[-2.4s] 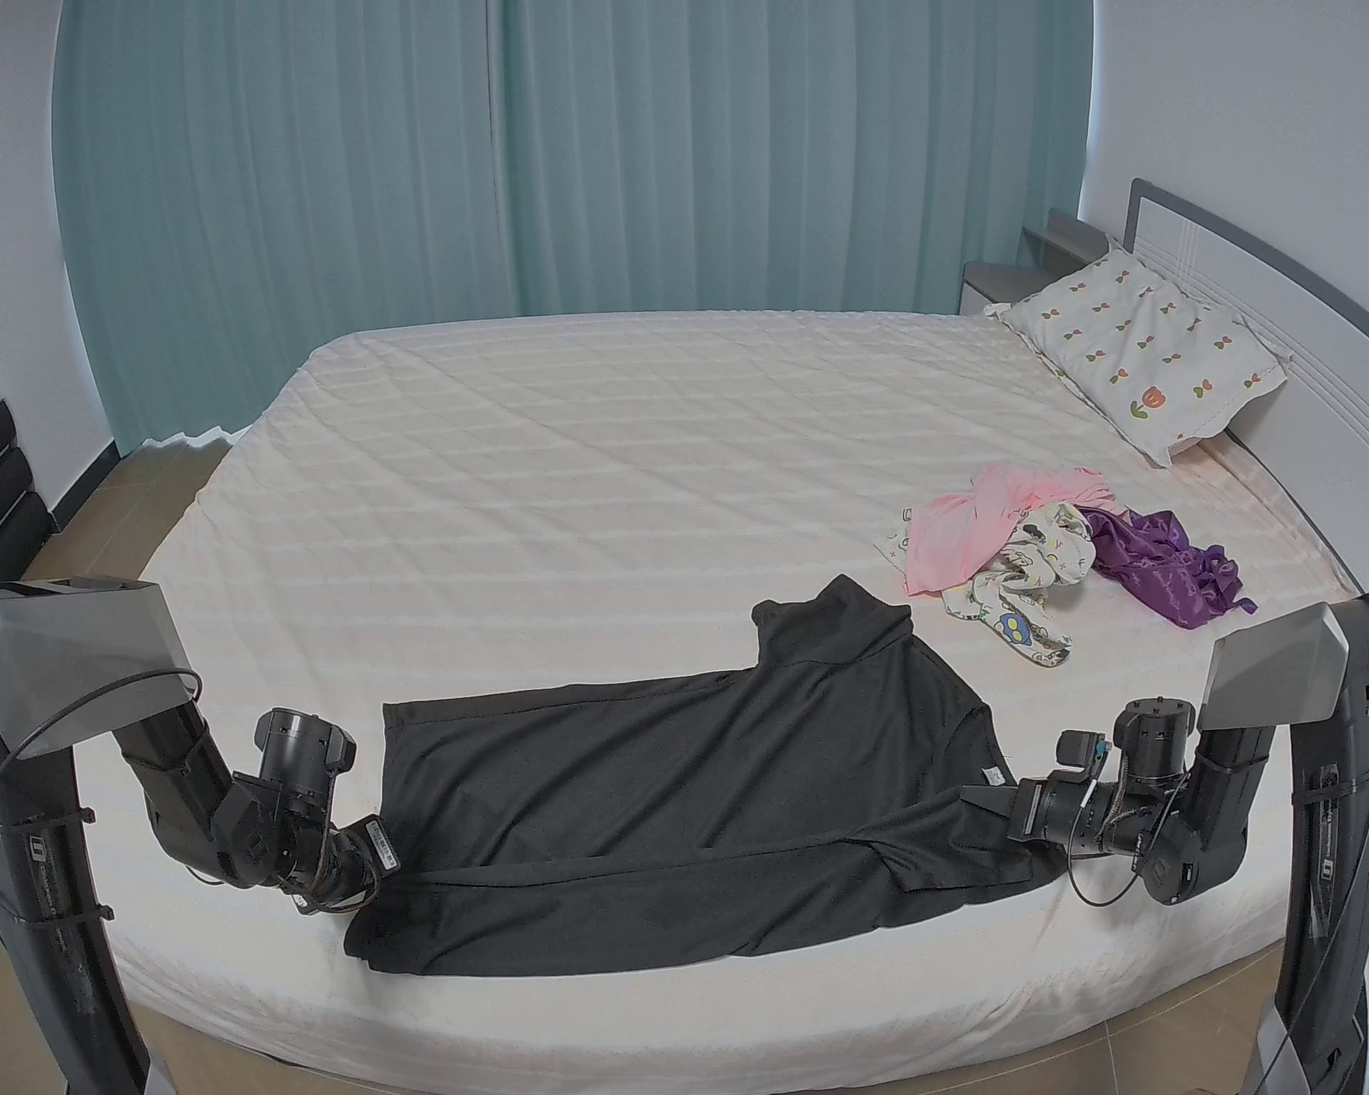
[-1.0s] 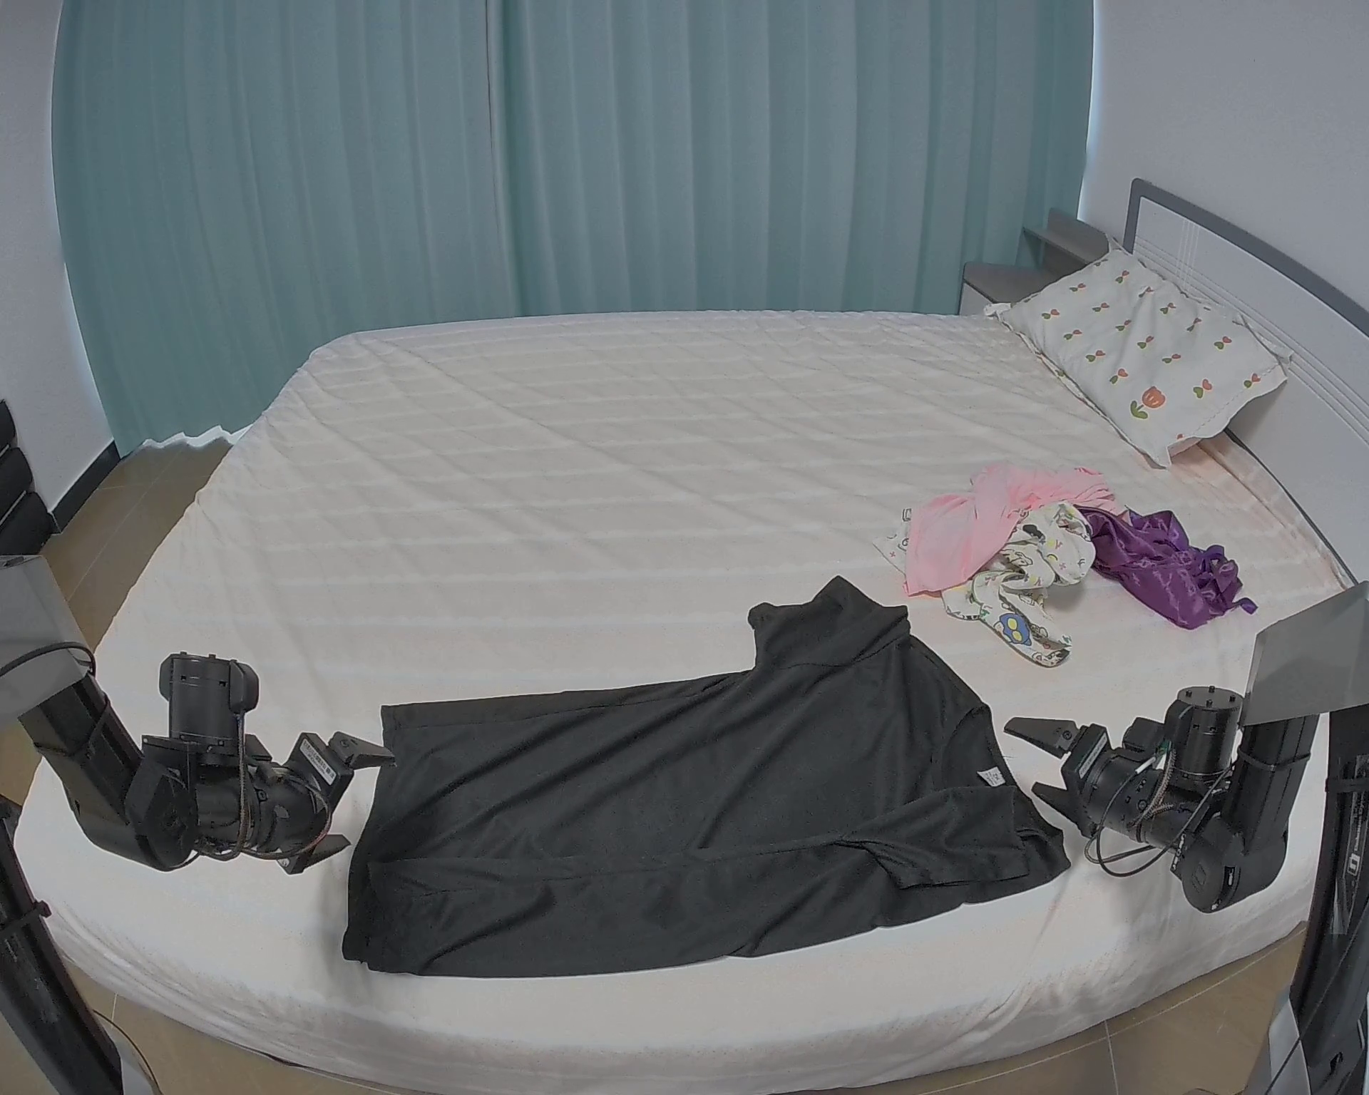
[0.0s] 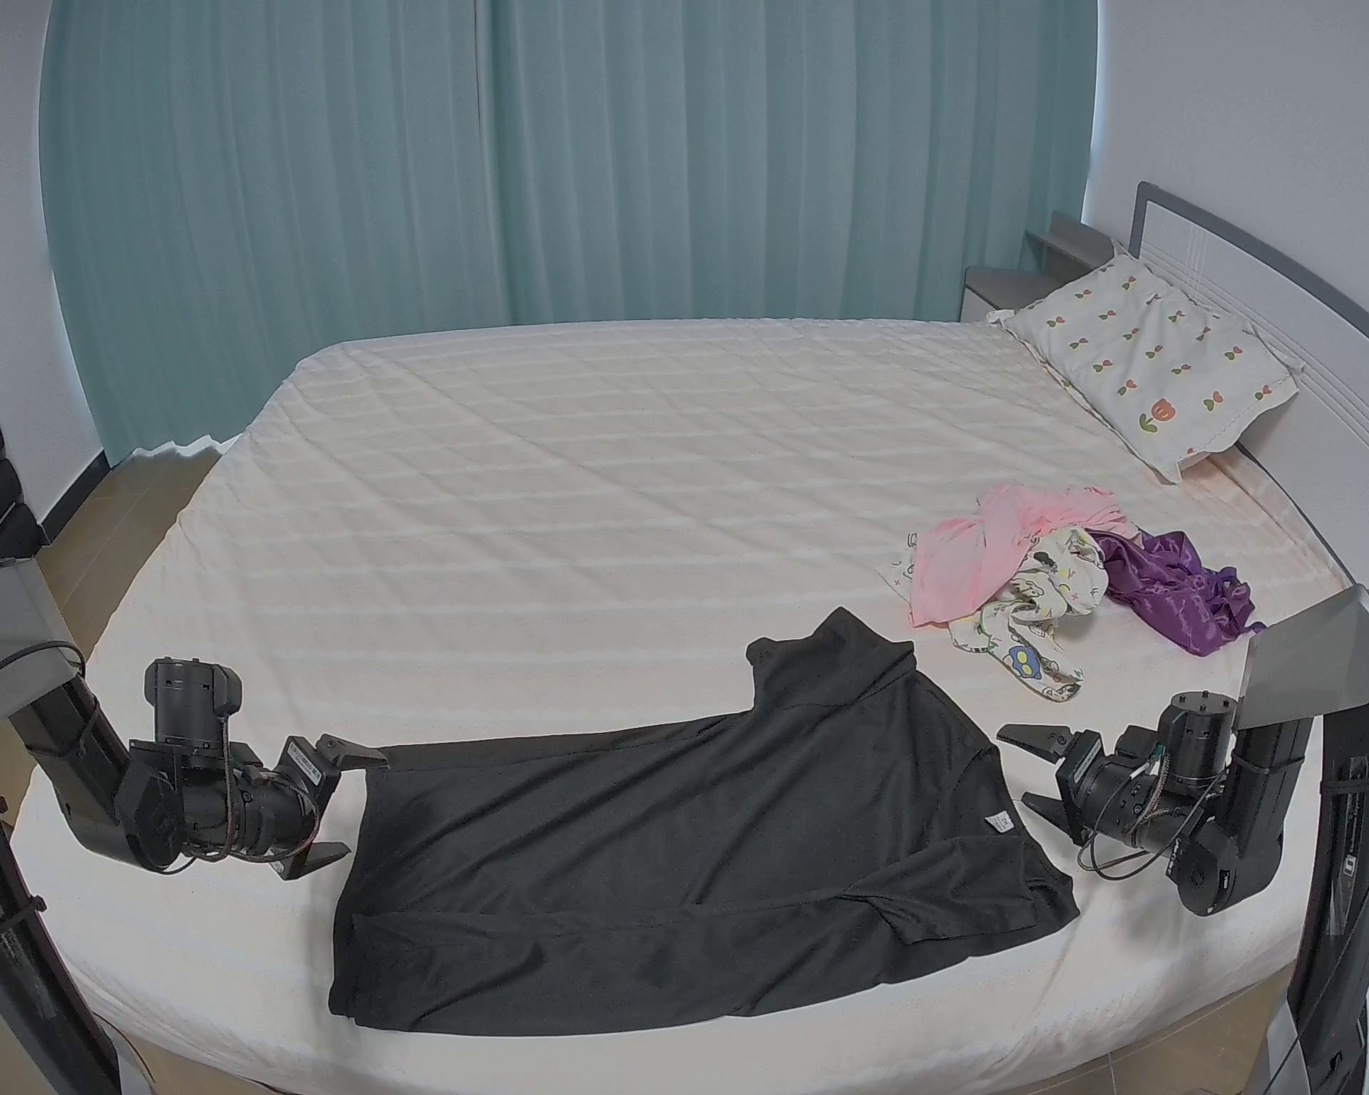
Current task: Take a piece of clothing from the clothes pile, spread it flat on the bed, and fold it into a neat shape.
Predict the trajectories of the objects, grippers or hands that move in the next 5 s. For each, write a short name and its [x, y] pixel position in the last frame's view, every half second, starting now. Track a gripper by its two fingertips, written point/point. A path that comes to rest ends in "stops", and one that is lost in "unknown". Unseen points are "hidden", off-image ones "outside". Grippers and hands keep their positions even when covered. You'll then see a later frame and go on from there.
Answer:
black T-shirt: [721, 853] [689, 855] [689, 858] [689, 887] stops
robot's left gripper: [343, 845]/[380, 761] [340, 842]/[377, 758] [335, 837]/[371, 753] [315, 813]/[354, 730] [313, 801]/[367, 738] [320, 806]/[378, 751] [326, 801]/[372, 760] [322, 756]/[325, 753] [323, 756]/[325, 753] [325, 765]/[327, 761] [325, 769]/[327, 765]
robot's right gripper: [1003, 731]/[1026, 794] [1003, 732]/[1026, 795] [1003, 732]/[1026, 795] [1003, 732]/[1026, 795] [1003, 732]/[1025, 795] [1001, 733]/[1024, 796] [1000, 733]/[1023, 796] [990, 741]/[1016, 799] [974, 715]/[1006, 765] [893, 681]/[950, 699] [853, 676]/[916, 688]

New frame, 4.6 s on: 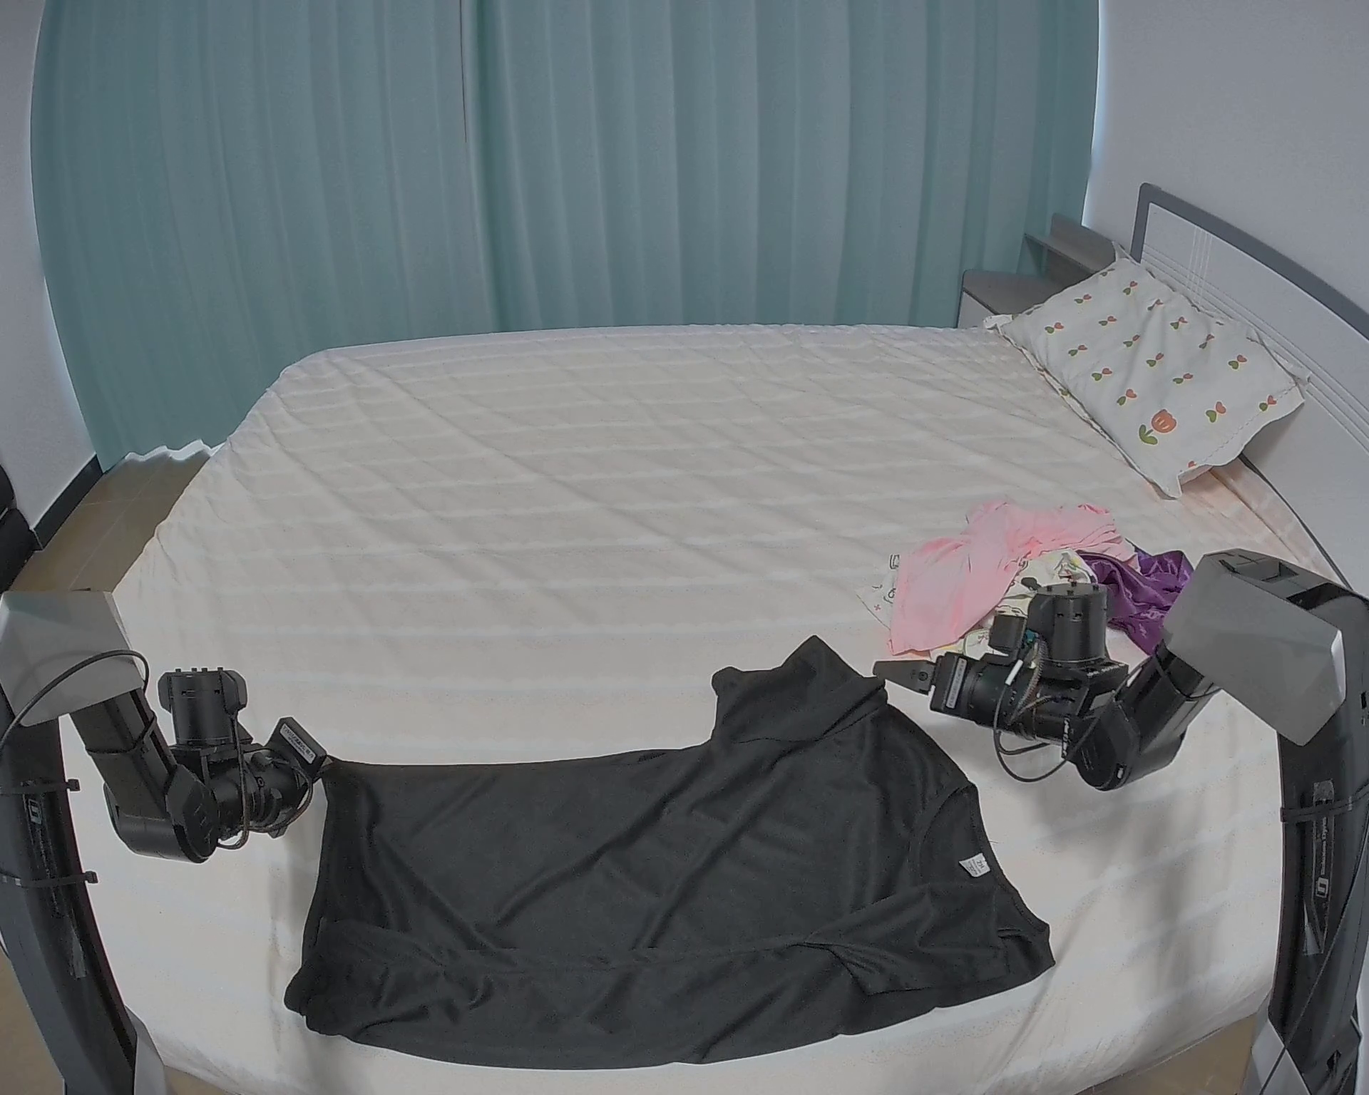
robot's left gripper: [325, 766]/[327, 762] [325, 769]/[327, 765] [325, 769]/[328, 765] [325, 768]/[328, 764] [308, 736]/[310, 732] [301, 733]/[303, 728] [294, 734]/[296, 730] [293, 736]/[295, 731] [294, 736]/[295, 732] [296, 742]/[298, 738] [298, 750]/[300, 746]
robot's right gripper: [879, 667]/[939, 686] [856, 687]/[918, 693] [842, 712]/[900, 708] [885, 717]/[888, 717] [895, 687]/[898, 687] [859, 696]/[896, 701] [846, 686]/[899, 704] [893, 727]/[899, 730] [927, 749]/[930, 751] [928, 778]/[938, 782] [896, 706]/[942, 725]

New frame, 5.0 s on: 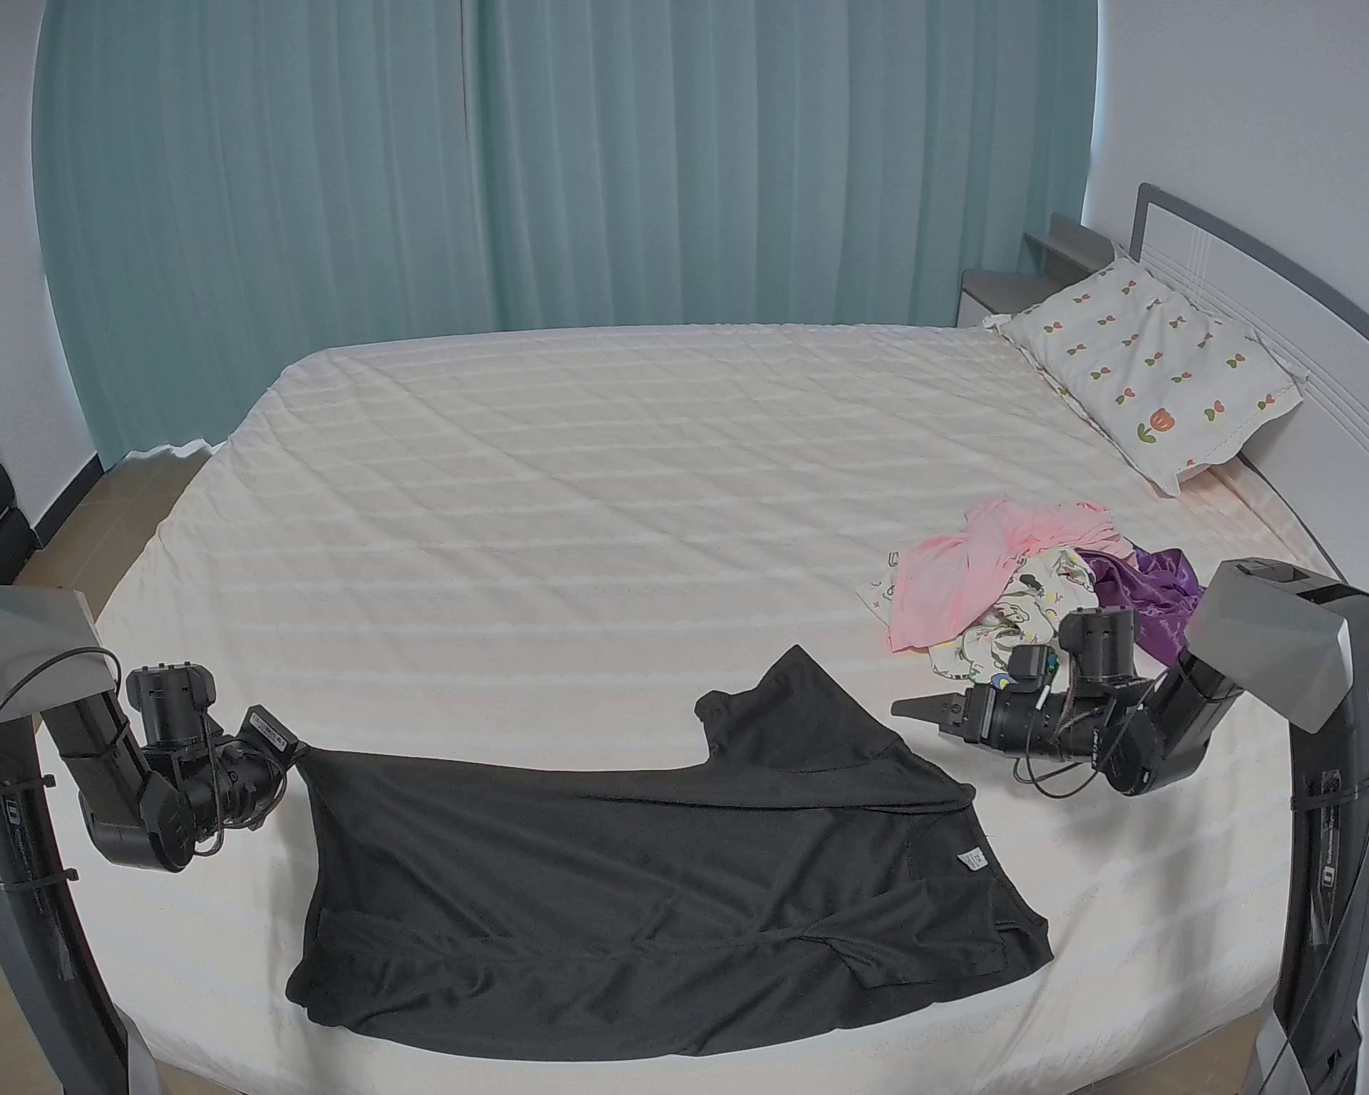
black T-shirt: [667, 883] [667, 883] [668, 879] [672, 861] [672, 848] [668, 840] [670, 856] [673, 878] [676, 900] stops
robot's left gripper: [298, 750]/[300, 746] [299, 754]/[301, 750] [299, 755]/[301, 751] [307, 741]/[309, 737] [300, 696]/[302, 692] [301, 692]/[304, 688] [299, 718]/[302, 715] [301, 797]/[304, 793] [300, 877]/[334, 851] [276, 897]/[329, 846] [314, 871]/[341, 795]
robot's right gripper: [896, 706]/[942, 725] [834, 720]/[887, 736] [873, 717]/[876, 718] [907, 651]/[910, 653] [917, 633]/[920, 634] [914, 639]/[917, 640] [930, 661]/[933, 663] [948, 767]/[951, 767] [944, 830]/[965, 830] [935, 788]/[990, 796] [891, 785]/[945, 798]

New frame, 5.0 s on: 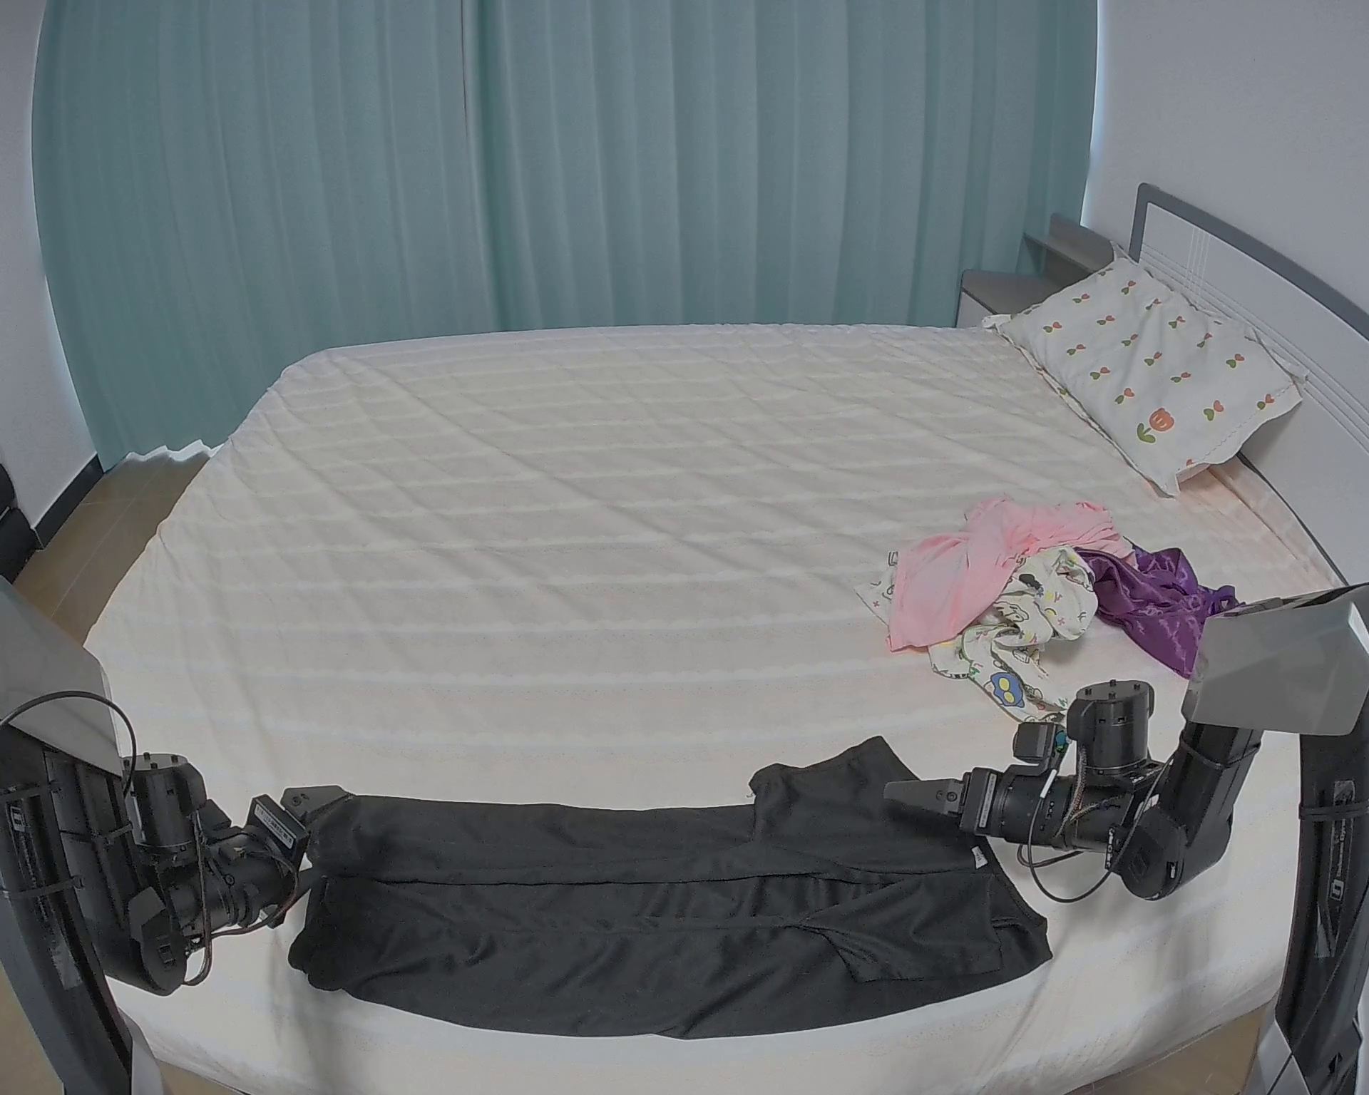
black T-shirt: [676, 900] [674, 905] [672, 909] [672, 909] [672, 909] [672, 865] [672, 837] stops
robot's left gripper: [314, 871]/[341, 795] [322, 862]/[346, 783] [322, 865]/[348, 788] [293, 843]/[324, 768] [290, 866]/[327, 793] [299, 897]/[338, 826] [310, 925]/[361, 864] [339, 904]/[351, 893] [332, 916]/[336, 913] stops
robot's right gripper: [891, 785]/[945, 798] [924, 835]/[927, 836] [944, 857]/[950, 857] [938, 819]/[993, 829] [969, 777]/[1024, 804] [970, 811]/[1023, 858] [956, 820]/[1006, 873] [951, 842]/[1004, 892] [942, 853]/[1000, 900] [933, 861]/[994, 907] [968, 880]/[971, 883]

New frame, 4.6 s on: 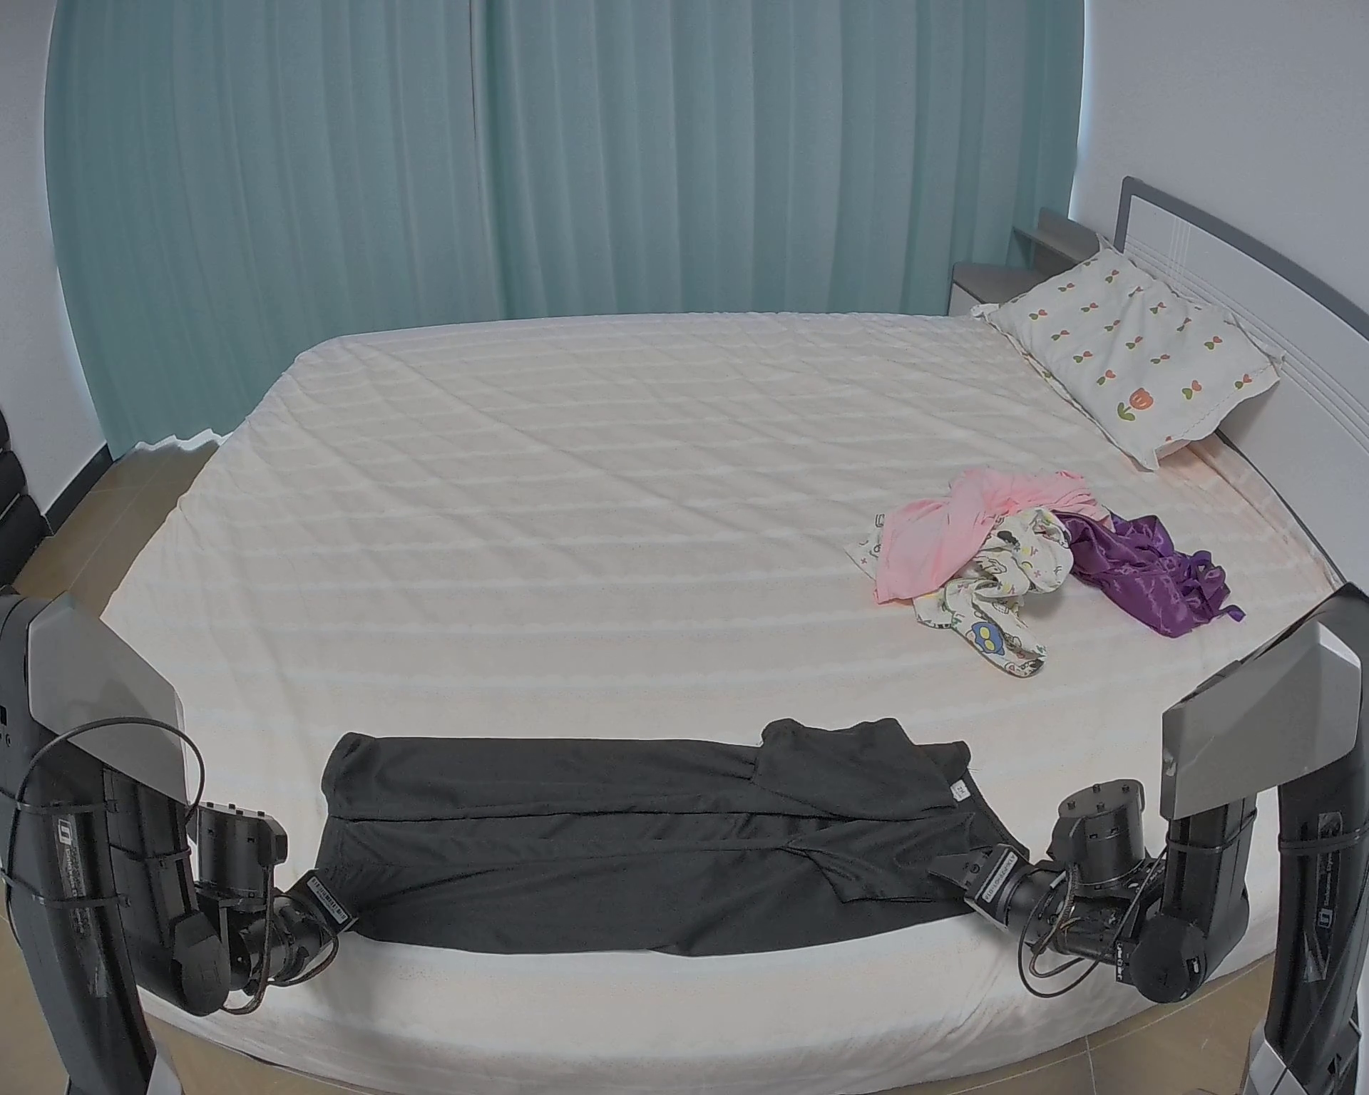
robot's left gripper: [333, 917]/[337, 914] [329, 923]/[333, 920] [324, 934]/[328, 931] [281, 936]/[344, 884] [273, 847]/[331, 789] [315, 856]/[379, 804] [334, 856]/[371, 830] [332, 827]/[335, 824] [318, 817]/[321, 814] stops
robot's right gripper: [936, 862]/[984, 901] [971, 884]/[974, 887] [979, 891]/[982, 894] [950, 868]/[1007, 912] [982, 822]/[1036, 875] [1002, 804]/[1054, 858] [1003, 801]/[1055, 855] [988, 802]/[1045, 849] [935, 808]/[1002, 824] [911, 836]/[977, 829] [935, 825]/[939, 824]

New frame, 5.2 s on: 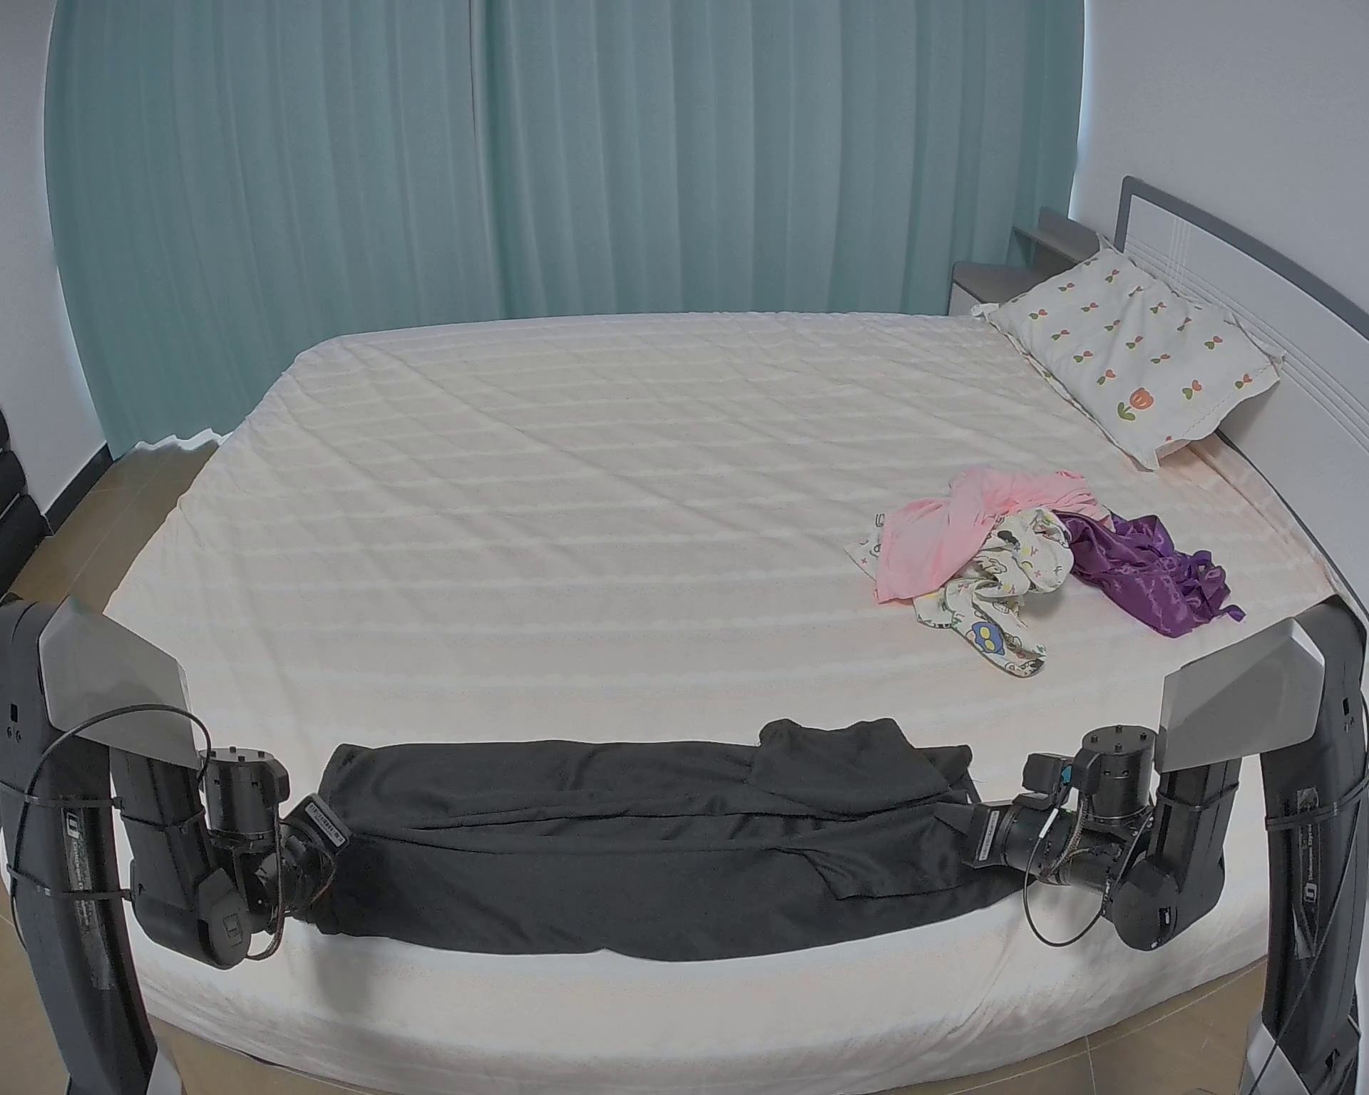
robot's left gripper: [320, 829]/[323, 826] [319, 838]/[322, 834] [287, 865]/[343, 809] [267, 807]/[313, 742] [323, 762]/[372, 700] [337, 766]/[390, 713] [357, 747]/[360, 743] stops
robot's right gripper: [940, 805]/[944, 805] [937, 794]/[941, 794] [921, 779]/[984, 787] [973, 732]/[1027, 756] [961, 729]/[1013, 759] [954, 734]/[1005, 765] [914, 713]/[968, 744] [884, 714]/[942, 740] [867, 731]/[929, 747] [897, 785]/[907, 785] [911, 817]/[915, 817]

